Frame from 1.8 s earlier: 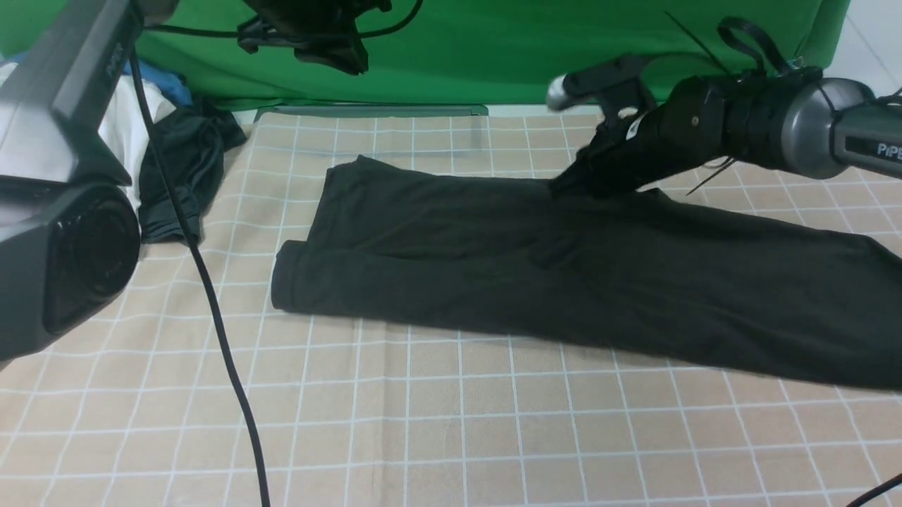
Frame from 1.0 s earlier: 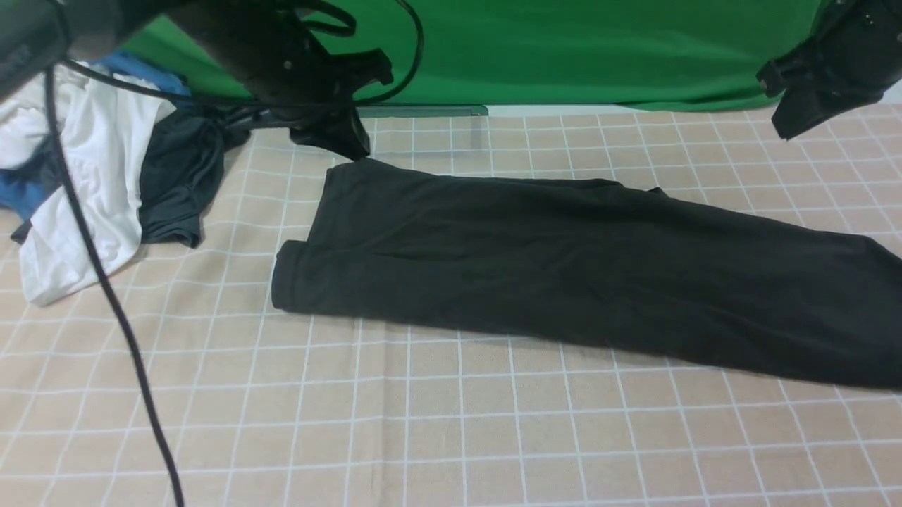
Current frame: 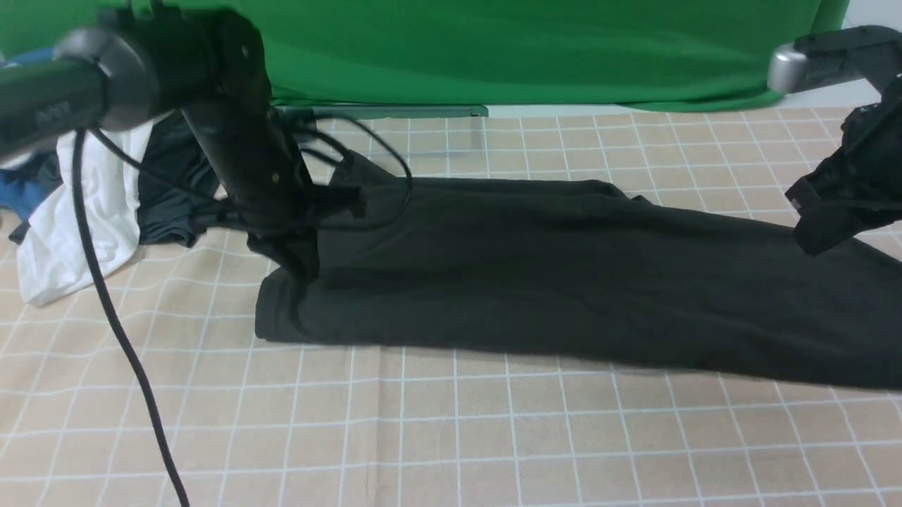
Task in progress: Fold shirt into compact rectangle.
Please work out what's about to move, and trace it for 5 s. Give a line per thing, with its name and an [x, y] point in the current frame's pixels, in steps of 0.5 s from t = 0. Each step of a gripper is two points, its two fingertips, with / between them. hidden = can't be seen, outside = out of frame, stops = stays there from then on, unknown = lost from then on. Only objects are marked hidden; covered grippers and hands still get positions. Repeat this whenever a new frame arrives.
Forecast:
robot's left gripper: [307, 270]/[309, 269] [297, 298]/[298, 298] [275, 167]/[284, 166] [294, 195]/[331, 190] [313, 206]/[321, 205] [302, 152]/[303, 152] [293, 191]/[310, 189] [297, 198]/[329, 194] [319, 188]/[321, 187] [317, 138]/[318, 137] [272, 154]/[305, 150]
robot's right gripper: [807, 241]/[809, 241] [834, 242]/[837, 241] [852, 237]/[855, 237] [848, 230]/[850, 230] [847, 229]/[850, 228] [846, 226]/[849, 226] [845, 225]/[848, 224] [845, 224]/[848, 224] [845, 223]/[848, 223] [844, 220]/[847, 220] [833, 252]/[837, 251]

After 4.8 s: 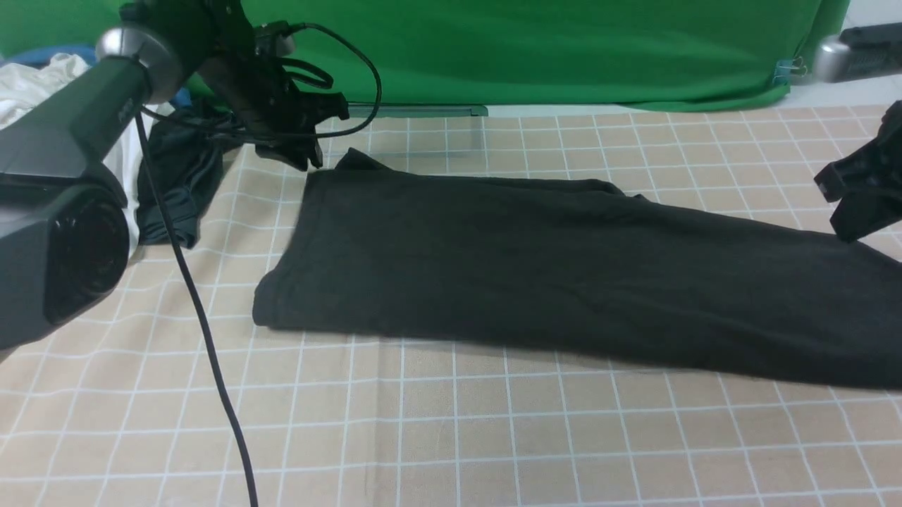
dark grey shirt: [589, 273] [589, 273] [589, 273] [591, 274] [598, 275] [599, 275] [599, 275] [595, 275] [576, 279] [553, 292] [515, 346]
robot's left gripper: [305, 159]/[315, 158] [260, 128]/[310, 114] [264, 256]/[314, 242] [306, 258]/[349, 239] [354, 238]/[358, 235] [356, 243]/[360, 242] [355, 244]/[359, 243] [355, 248]/[358, 246] [341, 234]/[344, 233] [291, 208]/[295, 207] [232, 222]/[237, 220]
robot's right gripper: [842, 230]/[845, 230] [821, 265]/[850, 262] [830, 262]/[878, 258] [827, 254]/[875, 250] [834, 254]/[881, 249] outside outside outside [894, 321]/outside [853, 308]/[863, 308] [809, 302]/[818, 301]

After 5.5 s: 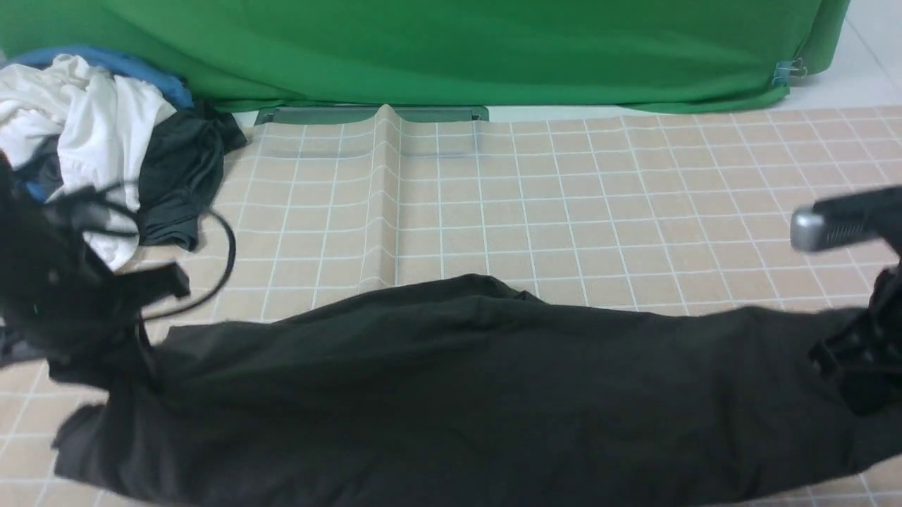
robot's left gripper: [145, 389]/[150, 387] [154, 421]/[161, 419] [67, 327]/[133, 309] [150, 389]/[189, 375] [150, 325]/[152, 325] [128, 314]/[141, 311] [166, 328]/[174, 326] [131, 283]/[133, 283] [135, 333]/[154, 329] [139, 338]/[177, 327] [152, 296]/[154, 295]
robot's right gripper: [857, 398]/[867, 396] [839, 426]/[849, 424] stops

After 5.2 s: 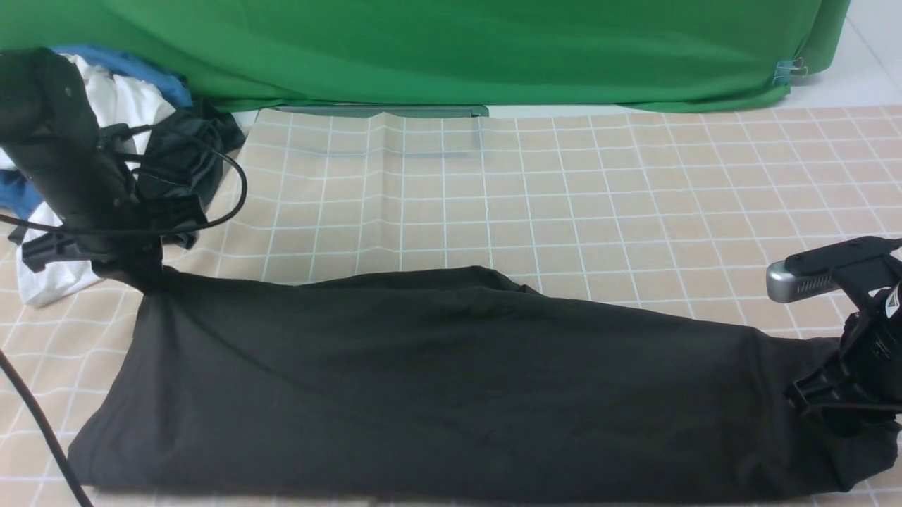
dark grey shirt: [462, 390] [448, 391] [394, 387] [311, 383] [294, 384] [278, 385] [271, 386] stops
robot's left gripper: [152, 282]/[154, 282] [106, 255]/[146, 246] [75, 51]/[135, 30] outside [16, 14]/outside [7, 15]/outside [90, 192]/[109, 184] [140, 487]/[141, 486] [97, 382]/[100, 382] [81, 439]/[83, 438] [64, 297]/[66, 296]
robot's right gripper: [838, 421]/[848, 418] [843, 408]/[853, 405] [657, 279]/[668, 276] [269, 262]/[281, 259] [117, 311]/[134, 307] [65, 357]/[151, 329] [415, 238]/[418, 236] [544, 322]/[546, 319] [546, 345]/[549, 343] [547, 365]/[549, 362] [501, 411]/[503, 409]

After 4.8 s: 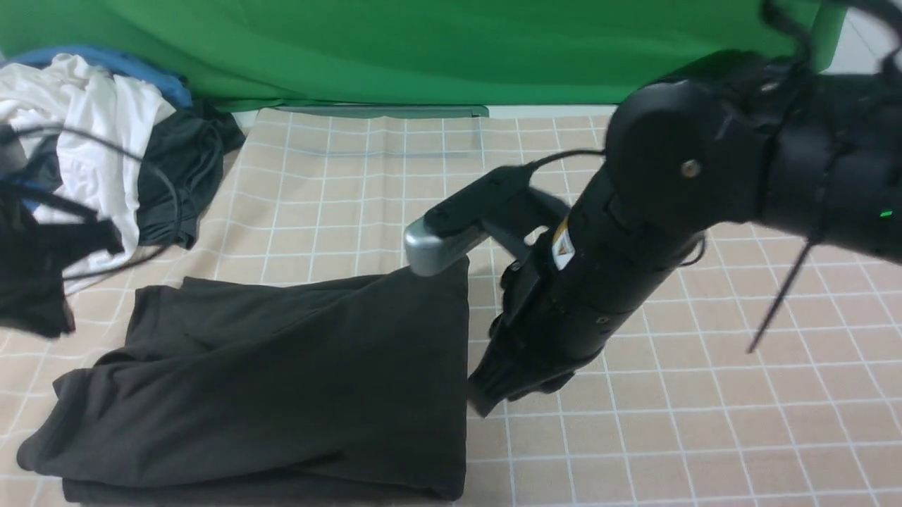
robot's left gripper: [54, 322]/[56, 322] [46, 206]/[48, 205] [37, 212]/[39, 211] [50, 258]/[52, 257] [50, 256]/[52, 256] [50, 256]/[52, 256] [49, 257]/[51, 256] [46, 253]/[48, 252] [46, 252]/[48, 251] [45, 252]/[47, 251] [49, 262]/[51, 261]
robot's right gripper: [506, 387]/[509, 385] [588, 305]/[591, 302] outside outside outside outside outside outside outside outside outside

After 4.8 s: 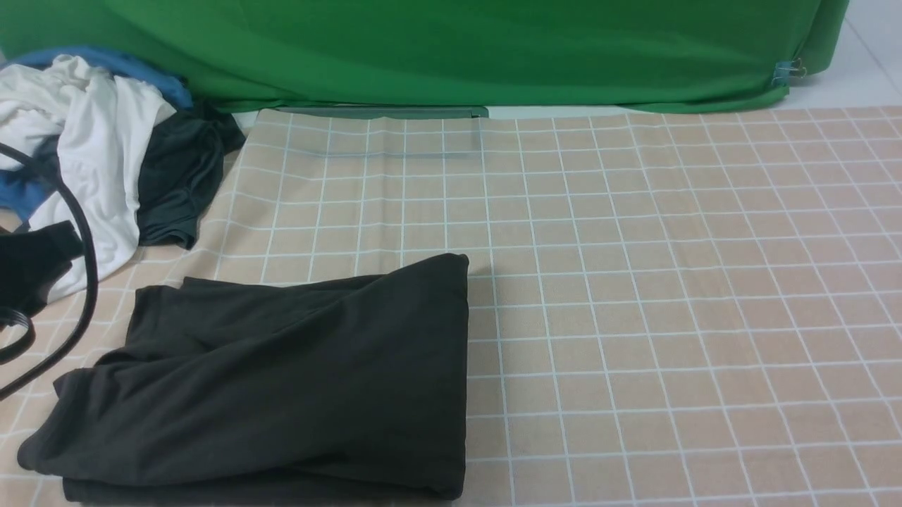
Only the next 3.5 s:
robot's left gripper: [47, 256]/[49, 255] [46, 263]/[48, 262] [50, 324]/[52, 324] [42, 357]/[44, 356] [47, 421]/[49, 421] [52, 441]/[54, 440] stops

